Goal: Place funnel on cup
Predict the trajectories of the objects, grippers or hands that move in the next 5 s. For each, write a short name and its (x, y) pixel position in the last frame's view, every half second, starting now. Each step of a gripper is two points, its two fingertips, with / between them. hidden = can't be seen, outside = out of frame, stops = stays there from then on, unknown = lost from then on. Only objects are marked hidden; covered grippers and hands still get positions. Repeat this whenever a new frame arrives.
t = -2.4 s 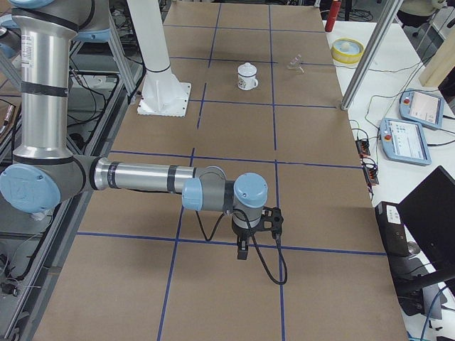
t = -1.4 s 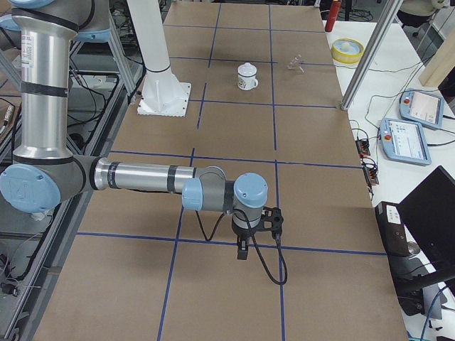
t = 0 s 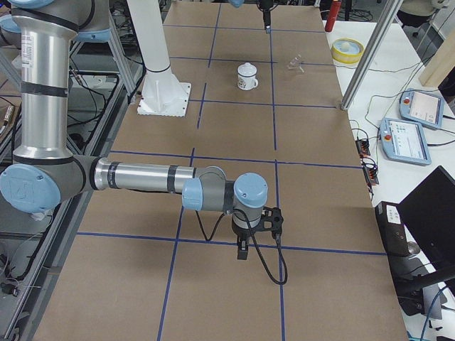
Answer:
robot's left gripper: (264, 33)/(266, 37) (250, 53)/(254, 60) (245, 63)/(249, 71) (246, 63)/(249, 71) (246, 63)/(249, 72) (246, 64)/(249, 72) (245, 64)/(249, 72) stops

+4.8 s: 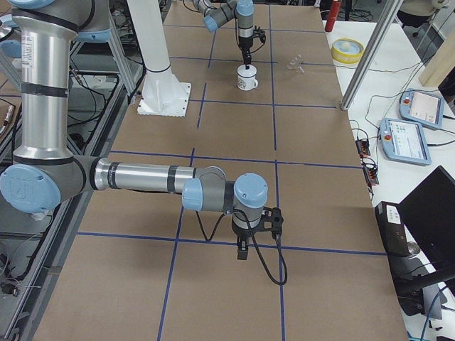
white lid with knob: (247, 69) (247, 69) (245, 62) (244, 54) (241, 50) (235, 57) (233, 63) stops
robot's left gripper: (244, 67)/(245, 71) (244, 66)/(245, 70) (244, 66)/(245, 69) (245, 56)/(246, 59) (238, 41)/(238, 44) (233, 53)/(233, 56) (231, 62)/(231, 65) (231, 62)/(231, 66) (249, 43)/(251, 48) (265, 43)/(273, 42) (280, 55)/(290, 51)

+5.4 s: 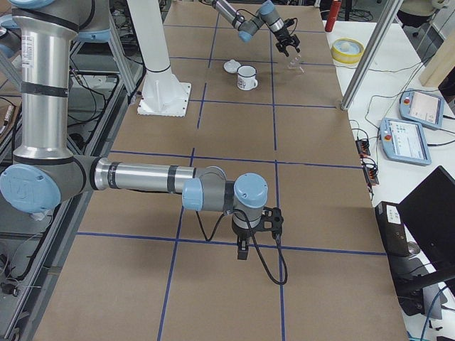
clear glass funnel: (295, 63) (295, 63) (294, 62) (289, 49) (283, 36) (264, 46) (249, 55) (246, 60) (246, 63) (246, 65) (247, 67)
robot's left gripper: (286, 59)/(296, 55) (292, 61)/(299, 58) (297, 58)/(298, 58) (303, 45)/(304, 44) (288, 34)/(288, 34) (264, 43)/(264, 43) (252, 60)/(253, 61) (249, 66)/(250, 67) (251, 69)/(251, 70) stops

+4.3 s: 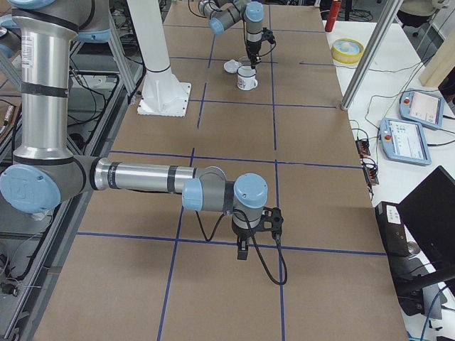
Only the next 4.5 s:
robot's left gripper: (251, 70)/(251, 71) (251, 73)/(251, 73) (251, 73)/(251, 74) (249, 66)/(254, 73) (259, 39)/(263, 48) (274, 1)/(272, 9) outside outside outside outside

